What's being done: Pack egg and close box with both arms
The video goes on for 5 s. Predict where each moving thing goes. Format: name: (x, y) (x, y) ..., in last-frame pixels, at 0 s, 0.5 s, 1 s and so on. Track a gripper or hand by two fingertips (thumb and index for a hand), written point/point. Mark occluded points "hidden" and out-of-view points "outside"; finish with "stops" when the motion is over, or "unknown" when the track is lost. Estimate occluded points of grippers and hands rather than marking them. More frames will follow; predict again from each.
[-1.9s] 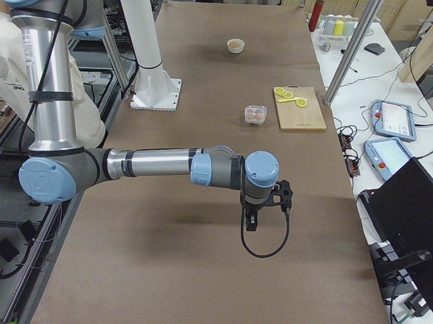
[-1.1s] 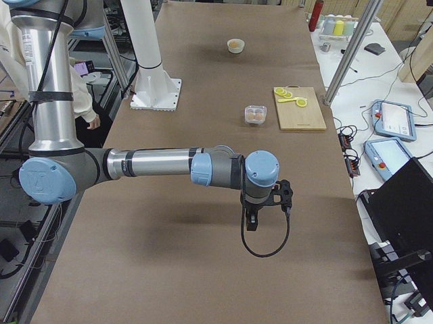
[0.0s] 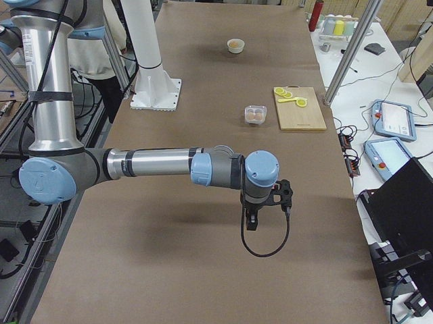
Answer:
robot's left gripper: outside outside outside/(258, 6) (258, 16)/(257, 23) (251, 25)/(251, 32) (245, 31)/(246, 38) (241, 37)/(242, 44) (238, 38)/(238, 44) (236, 39)/(236, 45) stops

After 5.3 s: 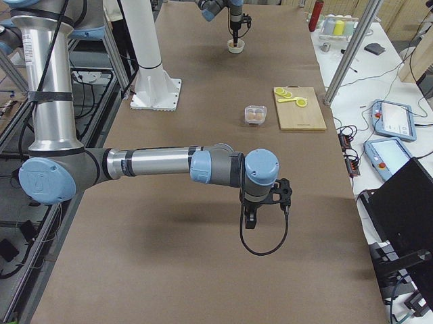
brown egg: (234, 45) (234, 45) (234, 45) (234, 45) (234, 45) (234, 45) (234, 44) (234, 44) (239, 44) (248, 43) (256, 43)
robot's left gripper: (234, 40)/(234, 46) (233, 40)/(233, 47) (232, 41)/(233, 48) (232, 42)/(232, 48) (232, 43)/(232, 49) (232, 43)/(232, 49) (232, 44)/(231, 49) (232, 44)/(232, 49) (233, 39)/(233, 43) (242, 30)/(242, 34) (255, 43)/(255, 46)

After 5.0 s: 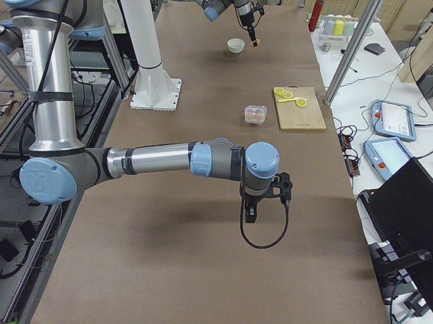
brown egg: (256, 43) (255, 71) (254, 82) (254, 92) (254, 100) (256, 101) (257, 107) (258, 111) (258, 111) (258, 111) hidden
human hand on the left: outside outside outside outside outside outside outside outside outside (6, 36)/(23, 37) (4, 44)/(18, 45)
robot's left gripper: (255, 42)/(255, 45) (255, 73)/(255, 76) (253, 94)/(254, 97) (253, 101)/(254, 105) (254, 102)/(255, 105) (256, 103)/(257, 107) (256, 101)/(257, 108) (257, 97)/(258, 105) (261, 82)/(261, 90) (264, 60)/(265, 66) (269, 44)/(271, 49)
robot's right gripper: (249, 192)/(249, 217) (250, 189)/(250, 214) (250, 188)/(251, 212) (250, 188)/(251, 212) (250, 187)/(251, 212) (250, 187)/(251, 211) (250, 186)/(251, 210) (251, 184)/(252, 208) (252, 180)/(253, 204) (255, 170)/(255, 192) (254, 162)/(254, 171)

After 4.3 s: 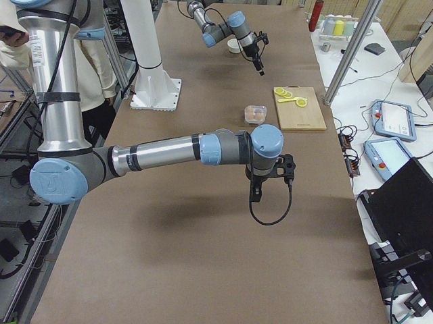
human hand on the right: (109, 103)/(112, 105) outside outside outside outside outside (101, 112)/(104, 114) (101, 112)/(104, 114) (102, 112)/(105, 113) outside outside
human hand on the left: (7, 32)/(26, 34) (5, 41)/(20, 42) (2, 49)/(14, 50) (1, 55)/(10, 55) (1, 52)/(11, 52) (2, 49)/(12, 50) (2, 46)/(14, 47) (4, 46)/(17, 46) (6, 45)/(20, 45) (6, 42)/(23, 44) (5, 38)/(25, 43)
robot's left gripper: (262, 69)/(263, 76) (267, 49)/(270, 54) (270, 40)/(273, 44) (271, 38)/(274, 42) (271, 38)/(274, 42) (271, 38)/(274, 42) (272, 36)/(275, 40) (271, 31)/(273, 37) (268, 17)/(269, 23) (261, 2)/(259, 10) outside
robot's right gripper: (254, 174)/(254, 197) (255, 164)/(255, 181) (255, 157)/(255, 157) (257, 137)/(257, 137) (256, 123)/(256, 123) (255, 110)/(255, 110) (256, 93)/(256, 93) (258, 74)/(257, 76) (261, 64)/(259, 78) (259, 97)/(260, 113) (251, 152)/(255, 170)

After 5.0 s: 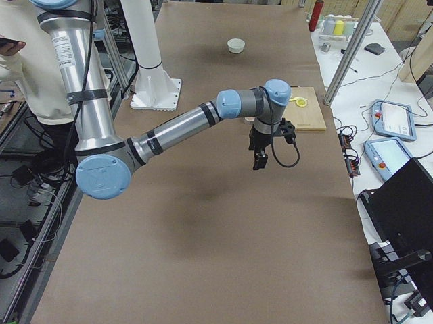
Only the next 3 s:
human hand on the left: (5, 38)/(25, 43) (6, 40)/(23, 43) (7, 42)/(22, 42) (10, 49)/(22, 50) (15, 62)/(23, 65) (20, 74)/(24, 80) (23, 81)/(24, 88)
robot's right gripper: (251, 151)/(256, 169) (239, 190)/(240, 214) (236, 208)/(236, 233) (238, 210)/(239, 235) stops

